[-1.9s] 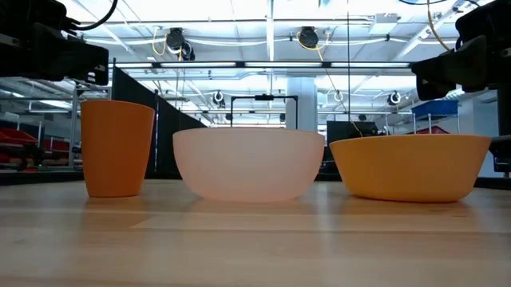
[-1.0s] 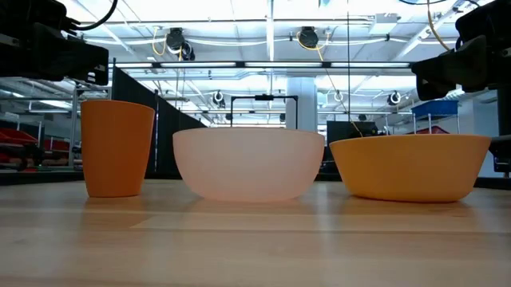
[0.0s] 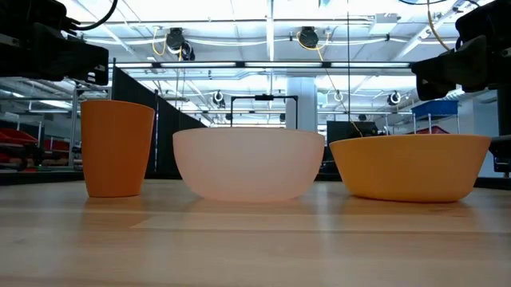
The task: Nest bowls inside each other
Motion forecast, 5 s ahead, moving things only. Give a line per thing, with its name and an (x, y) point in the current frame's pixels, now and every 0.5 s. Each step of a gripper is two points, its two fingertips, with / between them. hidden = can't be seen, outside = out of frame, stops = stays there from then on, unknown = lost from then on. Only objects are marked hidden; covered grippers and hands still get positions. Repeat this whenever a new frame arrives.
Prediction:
robot's left gripper: (104, 52)/(104, 52) (104, 52)/(104, 52) (104, 52)/(104, 52) (104, 52)/(104, 52) (104, 52)/(104, 52) (106, 53)/(106, 53) (108, 55)/(108, 55) (108, 55)/(108, 55) (117, 60)/(117, 60) (119, 66)/(119, 66) (117, 15)/(117, 15)
robot's right gripper: (412, 69)/(412, 69) (412, 69)/(412, 69) (412, 69)/(412, 69) (412, 69)/(412, 69) (412, 69)/(412, 69) (412, 69)/(412, 69) (411, 66)/(411, 66) (411, 67)/(411, 67) (406, 70)/(406, 70) (402, 57)/(402, 57) (381, 6)/(381, 6)

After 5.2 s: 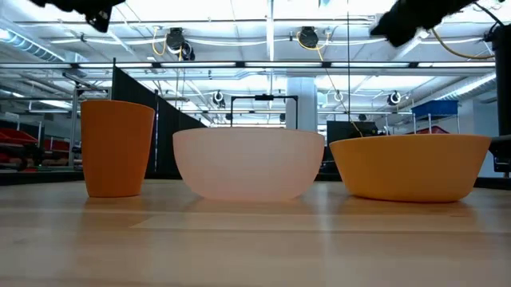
translucent pale pink bowl: (248, 163) (248, 163) (248, 163) (248, 163) (248, 163) (248, 163) (248, 163) (263, 162) stops
orange bowl: (410, 167) (410, 167) (410, 167) (410, 167) (397, 135) (343, 40) (265, 90) (269, 106) (264, 157) (264, 150) (264, 150)
robot's left gripper: outside (156, 66)/(156, 66) (161, 53)/(161, 53) (155, 43)/(155, 43) (142, 41)/(142, 41) outside outside outside outside outside outside
robot's right gripper: (369, 40)/(369, 40) (393, 112)/(391, 113) (408, 136)/(402, 140) (399, 158)/(395, 160) (383, 136)/(383, 136) (319, 58)/(319, 58) (259, 88)/(259, 88) (257, 115)/(257, 115) (252, 113)/(251, 118) (246, 67)/(244, 76) (245, 54)/(242, 65)

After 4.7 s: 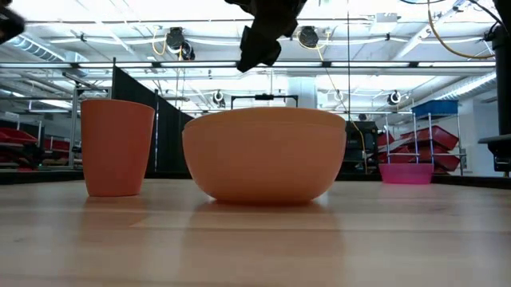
grey-beige bowl: hidden hidden hidden hidden hidden hidden (44, 18) (143, 13) (216, 19) (258, 83) (259, 113)
robot's left gripper: outside outside outside outside outside outside (122, 15)/(122, 15) (193, 13)/(193, 12) (249, 13)/(249, 13) (283, 80)/(283, 80) (285, 83)/(281, 81)
robot's right gripper: (245, 59)/(242, 69) (245, 52)/(241, 63) (244, 51)/(239, 62) (260, 61)/(256, 72) (287, 73)/(282, 83) (320, 72)/(313, 82) (346, 6)/(340, 16) outside outside/(489, 17) outside outside

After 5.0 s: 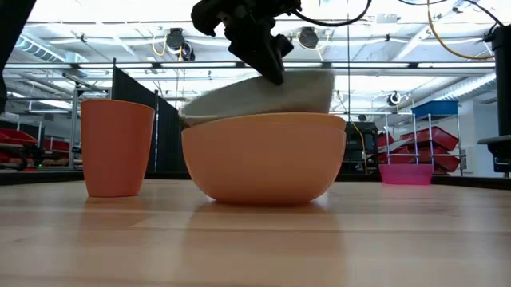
grey-beige bowl: (259, 113) (260, 128) (260, 131) (260, 132) (260, 130) (259, 132) (258, 134) (257, 136) stops
robot's left gripper: (285, 83)/(281, 81) (289, 82)/(282, 79) (282, 104)/(279, 103) (292, 128)/(290, 128) (291, 76)/(289, 75) (292, 97)/(290, 96) (296, 121)/(294, 120) (285, 81)/(284, 80) (293, 94)/(293, 94) (289, 83)/(289, 83) (225, 70)/(225, 70)

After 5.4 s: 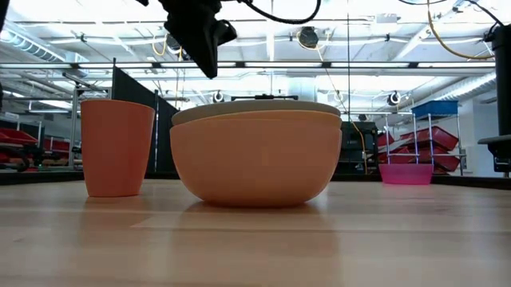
translucent pale pink bowl: (255, 162) (255, 162) (255, 162) (255, 162) (255, 162) (255, 162) (269, 162) stops
orange bowl: (257, 151) (257, 151) (257, 151) (257, 151) (257, 151) (257, 151) (271, 151) stops
grey-beige bowl: (256, 138) (256, 138) (256, 138) (256, 138) (256, 138) (256, 138) (269, 137) stops
maroon bowl: hidden hidden hidden hidden (422, 13) (329, 45) (295, 68) (271, 116) (267, 127) stops
robot's left gripper: (212, 74)/(212, 74) (222, 68)/(222, 67) (224, 63)/(223, 63) (189, 37)/(189, 37) (163, 12)/(162, 11) (159, 40)/(158, 40) (154, 48)/(153, 48) stops
robot's right gripper: outside outside outside outside (387, 40)/(387, 40) (304, 71)/(304, 71) (273, 100)/(273, 100) (268, 96)/(266, 101) (265, 85)/(263, 91) (267, 99)/(267, 100) (277, 110)/(277, 110)

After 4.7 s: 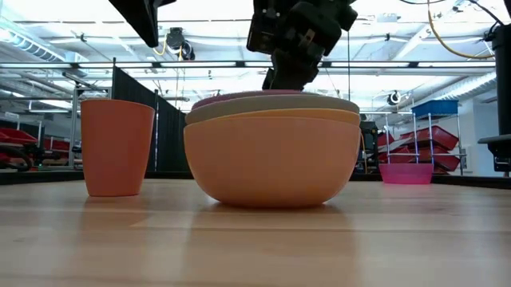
small bright pink bowl: (406, 174) (406, 174) (406, 174) (406, 174) (406, 174) (406, 174) (409, 174) (396, 153) (352, 95) (317, 69) (294, 70)
robot's left gripper: (155, 47)/(155, 47) (161, 47)/(160, 47) (156, 62)/(156, 62) (154, 62)/(154, 62) (154, 62)/(154, 62) (156, 61)/(156, 61) (157, 61)/(157, 61) (137, 65)/(137, 65) (110, 66)/(110, 66) (117, 66)/(117, 66) (119, 66)/(119, 66)
robot's right gripper: (266, 111)/(266, 111) (308, 113)/(308, 113) (372, 121)/(373, 120) (390, 136)/(394, 136) (403, 161)/(408, 160) (403, 167)/(408, 166) (405, 174)/(405, 174) (394, 154)/(394, 154) (356, 76)/(356, 76) (327, 13)/(327, 13) (299, 56)/(299, 56)

